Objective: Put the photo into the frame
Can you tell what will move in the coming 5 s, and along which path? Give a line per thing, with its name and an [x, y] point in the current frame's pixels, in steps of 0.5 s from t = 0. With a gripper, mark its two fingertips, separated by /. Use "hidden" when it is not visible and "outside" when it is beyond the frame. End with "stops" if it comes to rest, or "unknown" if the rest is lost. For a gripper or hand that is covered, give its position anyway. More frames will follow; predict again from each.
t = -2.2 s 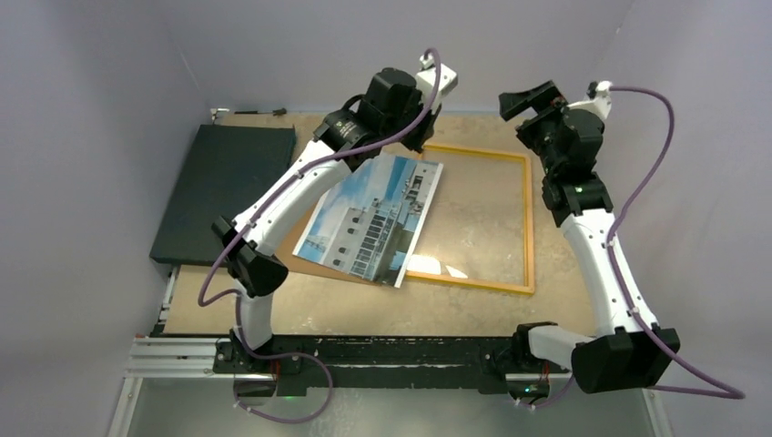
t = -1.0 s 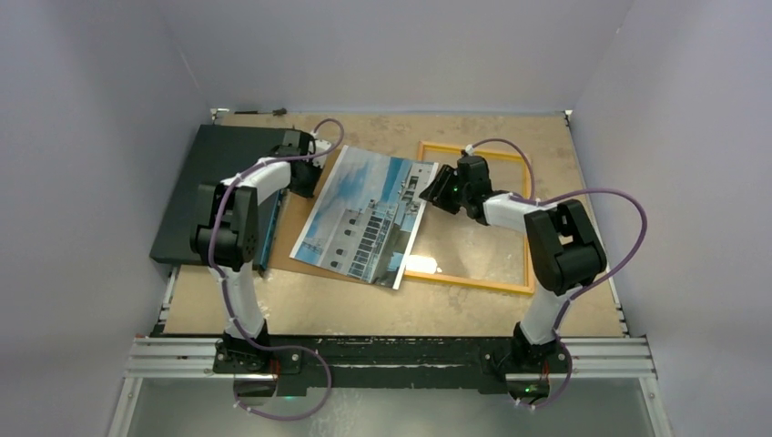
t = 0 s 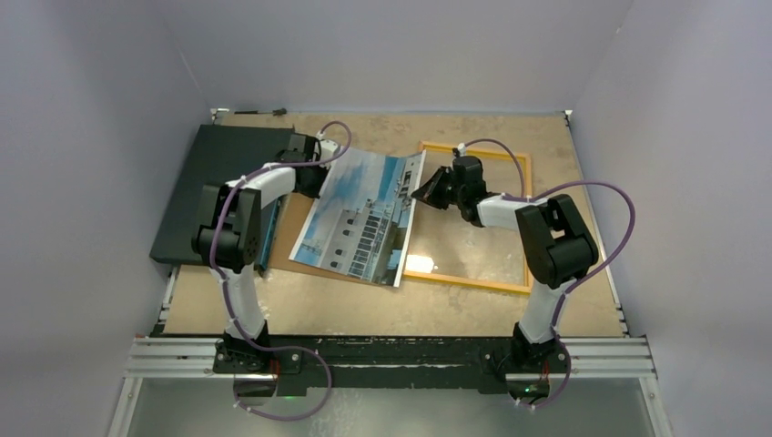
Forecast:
photo of a building: [364, 212] [367, 210] [428, 157] [500, 151] [468, 181] [436, 214] [434, 218] [439, 217] [439, 217] [439, 218] [435, 224]
robot's left gripper: [317, 194]/[318, 194] [318, 194]/[319, 195] [305, 172]/[314, 175] [304, 163]/[312, 165] [303, 168]/[309, 170] [301, 174]/[308, 176] [327, 192]/[334, 195] [361, 219]/[366, 222] [365, 216]/[369, 218] stops
robot's right gripper: [413, 194]/[413, 194] [411, 197]/[411, 197] [452, 116]/[452, 116] [514, 108]/[514, 108] [429, 169]/[429, 169] [383, 196]/[394, 192] [400, 162]/[431, 166] [445, 157]/[469, 164] [437, 149]/[458, 155] [434, 150]/[451, 155] [433, 158]/[444, 162]

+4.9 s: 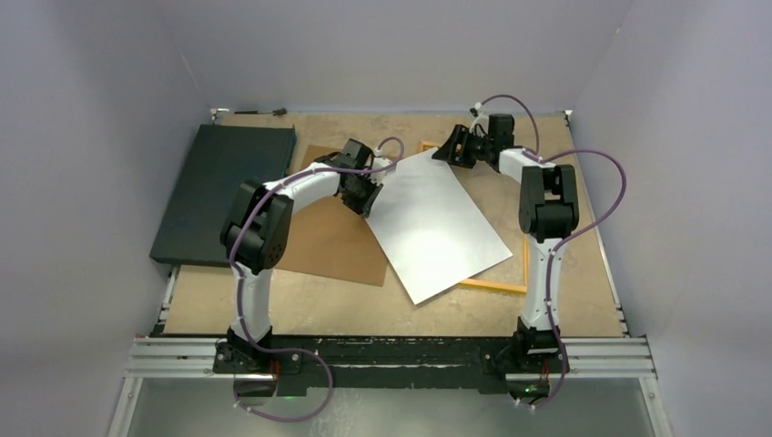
photo of a building: [435, 223] [433, 229] [431, 235] [429, 237] [433, 228] [447, 220] [461, 212] stops
robot's left gripper: [365, 213]/[368, 215] [365, 213]/[368, 214] [366, 213]/[368, 214] [366, 213]/[368, 214] [363, 209]/[374, 218] [364, 197]/[379, 208] [365, 202]/[379, 212] [367, 205]/[379, 214] stops
robot's right gripper: [433, 157]/[445, 161] [435, 164]/[445, 169] [442, 173]/[454, 177] [451, 178]/[451, 178] [469, 167]/[469, 167] [498, 160]/[498, 160] [514, 155]/[514, 155] [525, 158]/[525, 158] [519, 152]/[519, 152] [500, 140]/[500, 140] [498, 156]/[498, 156]

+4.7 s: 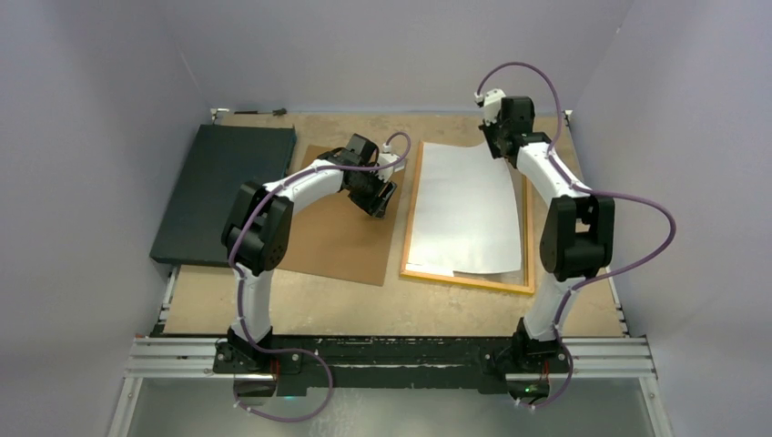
robot's left gripper: [372, 207]/[383, 216] [372, 207]/[383, 216] [371, 208]/[383, 218] [360, 202]/[374, 212] [288, 171]/[304, 179] [282, 183]/[289, 186] [281, 183]/[287, 187] [296, 182]/[305, 189] [288, 179]/[296, 185] [286, 183]/[293, 189] [305, 186]/[313, 191]
robot's right gripper: [497, 146]/[497, 146] [501, 152]/[501, 152] [502, 160]/[518, 155] [493, 148]/[522, 144] [384, 162]/[411, 161] [355, 178]/[381, 182] [351, 197]/[382, 199] [363, 212]/[393, 215] [372, 214]/[402, 219] stops

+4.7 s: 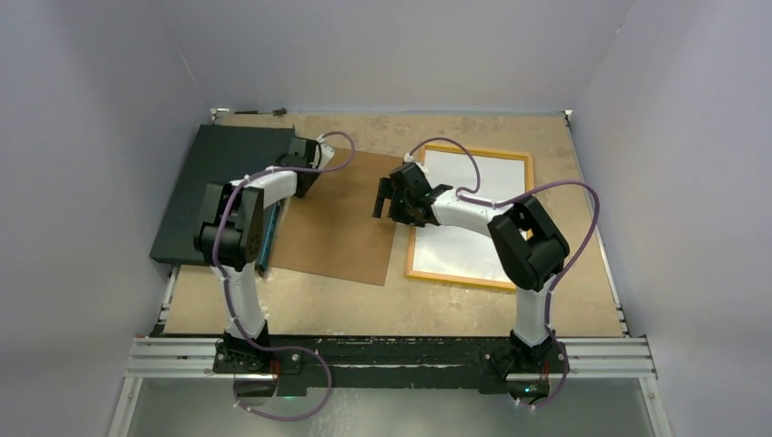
brown backing board: [340, 214] [344, 214] [347, 215] [347, 215] [348, 214] [350, 206] [369, 208] [379, 216] stops
robot's left gripper: [291, 185]/[299, 191] [309, 190]/[317, 195] [287, 180]/[295, 187] [290, 190]/[297, 197] [297, 192]/[303, 197] [298, 193]/[304, 198] [316, 194]/[322, 199] [327, 196]/[332, 201] stops
robot's right gripper: [376, 214]/[406, 220] [377, 213]/[407, 220] [379, 211]/[408, 219] [378, 208]/[407, 217] [378, 201]/[403, 215] [378, 182]/[401, 199] [400, 181]/[421, 201] [412, 197]/[433, 217] [414, 203]/[435, 221] [414, 206]/[435, 221] [416, 199]/[431, 212]

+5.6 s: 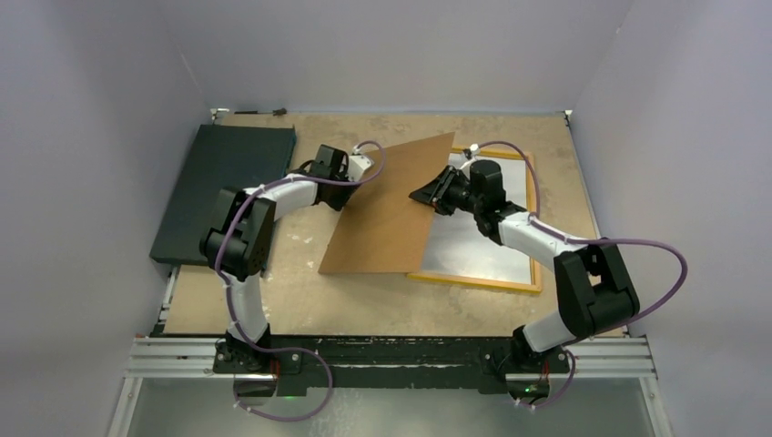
brown backing board: [391, 209] [383, 190] [373, 163] [366, 149] [364, 149] [371, 151] [380, 175] [375, 181] [355, 175] [393, 167] [443, 165]
robot's left gripper: [340, 200]/[346, 205] [320, 153]/[337, 176] [340, 198]/[342, 233] [326, 188]/[328, 199] [322, 166]/[323, 168] [324, 166]/[325, 167] [324, 188]/[324, 189] [324, 189]/[324, 190] [307, 114]/[330, 150] [286, 49]/[329, 86] [288, 102]/[320, 124]
robot's right gripper: [410, 195]/[413, 197] [410, 177]/[410, 177] [399, 148]/[399, 148] [397, 145]/[397, 145] [393, 144]/[402, 152] [432, 160]/[453, 131] [431, 184]/[445, 151] [413, 186]/[417, 170] [402, 173]/[402, 173] [416, 137]/[416, 137] [492, 126]/[492, 126]

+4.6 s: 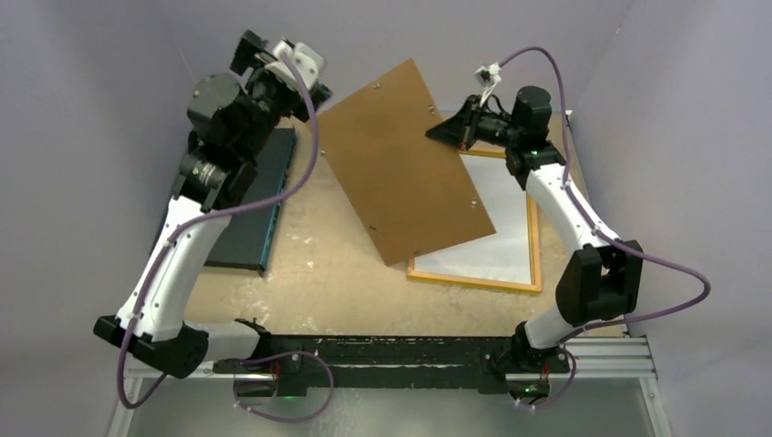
brown backing board: [404, 165] [453, 165] [437, 190] [419, 198] [410, 192] [407, 198] [401, 205] [448, 198] [483, 196] stops
robot's left gripper: [269, 42]/[315, 75] [298, 118]/[326, 138] [318, 133]/[338, 144] [324, 128]/[344, 138] [325, 127]/[345, 137] [332, 135]/[352, 148] [345, 142]/[365, 157] [331, 123]/[359, 143] [335, 146]/[359, 164] [337, 153]/[359, 169] [337, 157]/[358, 173]
robot's right gripper: [429, 130]/[429, 130] [495, 128]/[495, 128] [479, 153]/[479, 153] [463, 161]/[463, 161] [459, 159]/[459, 159] [453, 164]/[453, 164] [449, 173]/[449, 173] [510, 161]/[510, 161] [529, 165]/[529, 165] stops

